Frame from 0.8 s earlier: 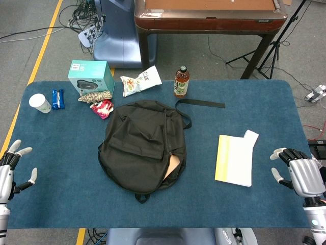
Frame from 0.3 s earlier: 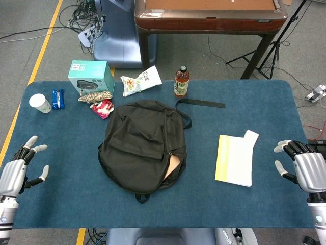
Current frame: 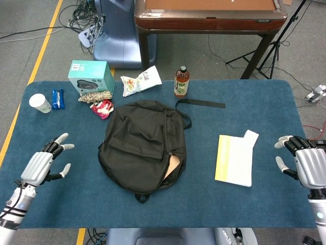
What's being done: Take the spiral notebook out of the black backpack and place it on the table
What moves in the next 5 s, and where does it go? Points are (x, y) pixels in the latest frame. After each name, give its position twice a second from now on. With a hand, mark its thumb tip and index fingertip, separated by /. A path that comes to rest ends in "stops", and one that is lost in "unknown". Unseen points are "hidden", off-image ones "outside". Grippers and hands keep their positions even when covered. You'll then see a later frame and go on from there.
left robot hand: (69, 164)/(74, 146) (96, 168)/(105, 151) (103, 172)/(115, 150) (112, 173)/(124, 152) (114, 162)/(117, 155) (109, 151)/(112, 140) (109, 139)/(112, 127) (117, 129)/(117, 119) (118, 125)/(118, 115) (117, 124)/(116, 113) (117, 124)/(116, 113)
right robot hand: (277, 157)/(275, 146) (279, 159)/(278, 148) (282, 161)/(280, 150) (285, 162)/(284, 151) (288, 163)/(287, 151) (277, 165)/(275, 154) (251, 173)/(247, 163) (203, 189)/(196, 180) (178, 187)/(171, 180) (167, 185)/(158, 172) (165, 185)/(154, 170)

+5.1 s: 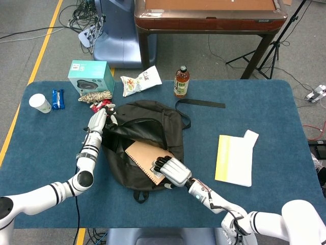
brown spiral notebook: (152, 160) (151, 160) (149, 157) (147, 154) (146, 149) (141, 146) (139, 148) (175, 150) (200, 149) (193, 130) (179, 119)
black backpack: (143, 145) (143, 145) (141, 144) (140, 144) (140, 143) (139, 143) (139, 143) (139, 144) (138, 144) stops
left robot hand: (117, 124)/(116, 113) (116, 125)/(115, 113) (114, 124)/(113, 113) (113, 124)/(111, 113) (112, 123)/(110, 112) (110, 120)/(108, 110) (110, 121)/(108, 111) (111, 125)/(110, 115) (110, 128)/(110, 117) (107, 127)/(104, 117) (106, 121)/(98, 113)
right robot hand: (165, 185)/(153, 170) (163, 184)/(150, 169) (157, 180)/(146, 166) (152, 175)/(143, 163) (149, 169)/(142, 159) (148, 162)/(142, 153) (155, 155)/(151, 147) (188, 145)/(185, 138) (213, 137)/(208, 127) (215, 131)/(209, 104) (222, 128)/(215, 101)

